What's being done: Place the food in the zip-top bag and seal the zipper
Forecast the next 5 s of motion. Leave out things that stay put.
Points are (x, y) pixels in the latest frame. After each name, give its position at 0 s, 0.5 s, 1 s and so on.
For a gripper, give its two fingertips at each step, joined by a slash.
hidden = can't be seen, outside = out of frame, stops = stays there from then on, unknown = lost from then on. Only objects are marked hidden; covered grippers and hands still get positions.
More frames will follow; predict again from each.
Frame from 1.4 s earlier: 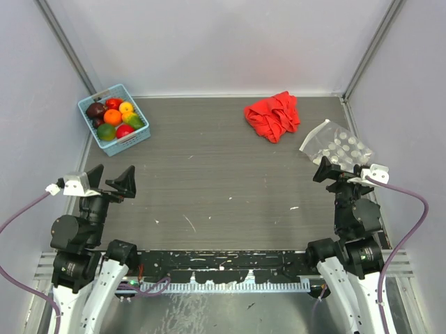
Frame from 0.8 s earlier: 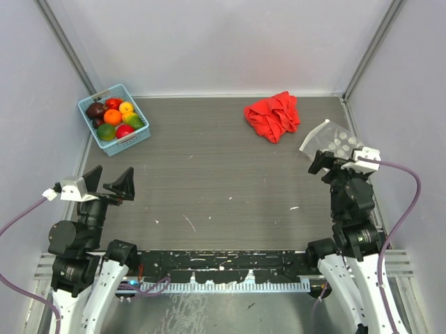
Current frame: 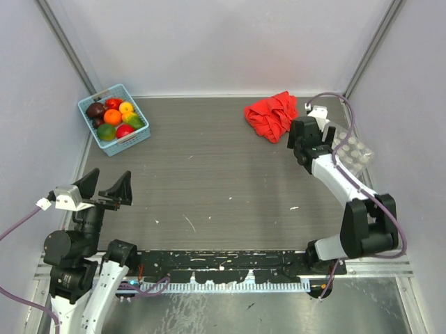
clear dotted zip-top bag: (337, 148) (337, 148) (337, 148) (333, 148) (309, 145) (283, 145) (254, 148) (238, 151) (232, 153) (230, 155) (229, 157)
robot's left gripper: (99, 167)/(128, 169) (99, 167)/(128, 169) (100, 167)/(129, 169) (99, 168)/(127, 169) (118, 163)/(143, 161) (143, 165)/(162, 158) (169, 162)/(182, 152) (191, 161)/(202, 152) (196, 158)/(205, 151) (198, 157)/(206, 151) (199, 156)/(205, 151)
robot's right gripper: (300, 141)/(325, 146) (302, 135)/(323, 138) (307, 141)/(320, 141) (317, 144)/(317, 144) (299, 144)/(299, 144) (272, 148)/(273, 148) (248, 162)/(248, 162) (235, 168)/(235, 167) (228, 171)/(229, 171) (226, 172)/(226, 172) (224, 174)/(224, 174)

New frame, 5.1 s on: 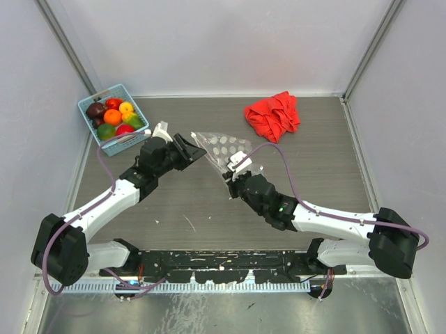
clear dotted zip-top bag: (229, 157) (229, 158) (229, 159) (229, 159) (226, 160) (225, 160) (225, 160) (224, 159) (224, 156) (220, 153) (214, 156)
robot's left gripper: (199, 155)/(205, 151) (200, 155)/(204, 151) (207, 159)/(210, 157) (209, 161)/(209, 160) (208, 162)/(208, 161) (208, 162)/(209, 162) (207, 164)/(207, 164) (207, 166)/(208, 166) (198, 165)/(199, 165) (187, 159)/(187, 159) (196, 164)/(197, 164)
robot's right gripper: (224, 174)/(224, 174) (223, 174)/(223, 174) (221, 176)/(222, 176) (219, 178)/(223, 175) (212, 174)/(225, 166) (210, 173)/(225, 165) (217, 170)/(229, 165) (222, 170)/(228, 168) (236, 156)/(237, 155) (242, 147)/(243, 147) (230, 157)/(234, 155)

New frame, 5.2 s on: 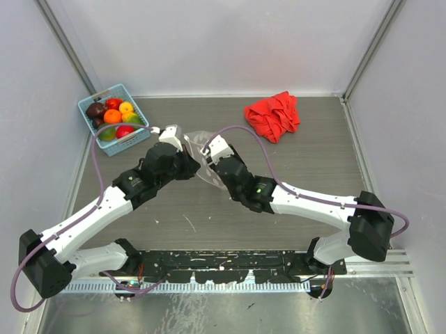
clear dotted zip-top bag: (210, 157) (210, 156) (214, 156) (216, 161) (218, 162) (223, 159) (230, 155) (236, 151) (239, 151) stops
robot's left gripper: (198, 164)/(198, 164) (196, 163)/(196, 163) (189, 166)/(189, 166) (197, 168)/(198, 168) (199, 168)/(200, 167) (201, 167)/(202, 167) (203, 161)/(209, 161) (172, 149)/(188, 143) (132, 144)/(154, 131) (114, 138)/(134, 124) (109, 135)/(129, 122)
robot's right gripper: (221, 159)/(230, 153) (215, 155)/(227, 148) (237, 141)/(247, 138) (226, 151)/(241, 144) (229, 154)/(239, 149) (244, 149)/(245, 149) stops

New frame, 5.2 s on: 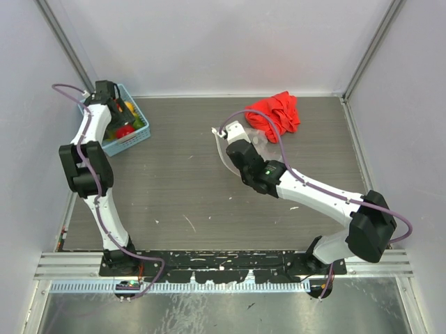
clear dotted zip-top bag: (242, 151) (242, 151) (242, 151) (241, 151) (239, 151) (238, 151) (234, 152) (228, 154) (225, 157) (221, 159) (220, 159)
red apple: (125, 132) (124, 132) (123, 131) (128, 129) (162, 139) (186, 144) (200, 147) (206, 153) (208, 161) (213, 169) (222, 169)
robot's left gripper: (110, 138)/(129, 125) (115, 143)/(133, 132) (116, 143)/(131, 133) (116, 134)/(132, 122) (153, 144)/(168, 132) (181, 151)/(194, 141) (200, 152)/(212, 143) (208, 157)/(219, 148) (202, 165)/(216, 157) (200, 167)/(218, 159) (196, 167)/(216, 159)
robot's right gripper: (246, 152)/(247, 152) (246, 152)/(246, 152) (245, 153)/(245, 153) (243, 152)/(244, 151) (241, 152)/(241, 152) (239, 151)/(240, 151) (233, 151)/(234, 150) (227, 151)/(228, 150) (222, 153)/(222, 153) (219, 154)/(220, 154) (218, 154)/(219, 154)

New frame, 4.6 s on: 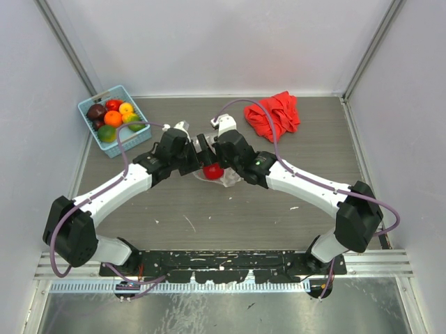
clear dotted zip-top bag: (221, 159) (220, 159) (219, 159) (213, 154) (208, 150) (205, 151) (203, 152) (205, 151) (206, 150) (209, 152) (212, 153)
red apple: (213, 170) (224, 169) (232, 168) (220, 164) (209, 161) (203, 164) (198, 167) (202, 165) (208, 162) (211, 164) (211, 166)
robot's left gripper: (199, 168)/(219, 160) (192, 165)/(212, 157) (184, 168)/(201, 160) (198, 168)/(201, 166) (191, 143)/(191, 143) (183, 145)/(184, 145) (193, 146)/(194, 146) (194, 146)/(195, 146) (190, 146)/(190, 146) (198, 148)/(199, 148) (200, 147)/(201, 147)
robot's right gripper: (219, 154)/(219, 154) (218, 154)/(219, 154) (218, 153)/(218, 153) (218, 153)/(219, 153) (227, 148)/(228, 148) (227, 145)/(229, 145) (214, 150)/(227, 144) (207, 147)/(219, 141) (228, 135)/(231, 134) (216, 141)/(227, 136) (223, 135)/(226, 133)

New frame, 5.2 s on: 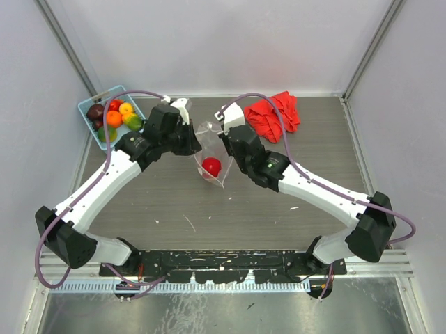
clear dotted zip-top bag: (213, 154) (225, 153) (237, 152) (240, 150) (240, 150) (238, 151) (234, 151) stops
red apple: (211, 167) (223, 166) (236, 165) stops
green-yellow mango: (133, 122) (133, 122) (133, 122) hidden hidden (133, 122) (132, 123) (129, 124) (127, 125) (127, 128) (128, 131)
robot's left gripper: (200, 147)/(200, 147) (211, 146)/(213, 146) (207, 142)/(219, 140) (159, 135)/(178, 126) (128, 139)/(144, 125) (121, 135)/(135, 120) (125, 134)/(138, 121) (126, 134)/(138, 124) (126, 134)/(135, 126) (128, 143)/(138, 135) (125, 137)/(135, 128)
robot's right gripper: (231, 132)/(232, 132) (245, 128)/(246, 128) (245, 132)/(246, 132) (244, 134)/(244, 134) (242, 135)/(243, 135) (239, 136)/(239, 135) (235, 137)/(236, 137) stops

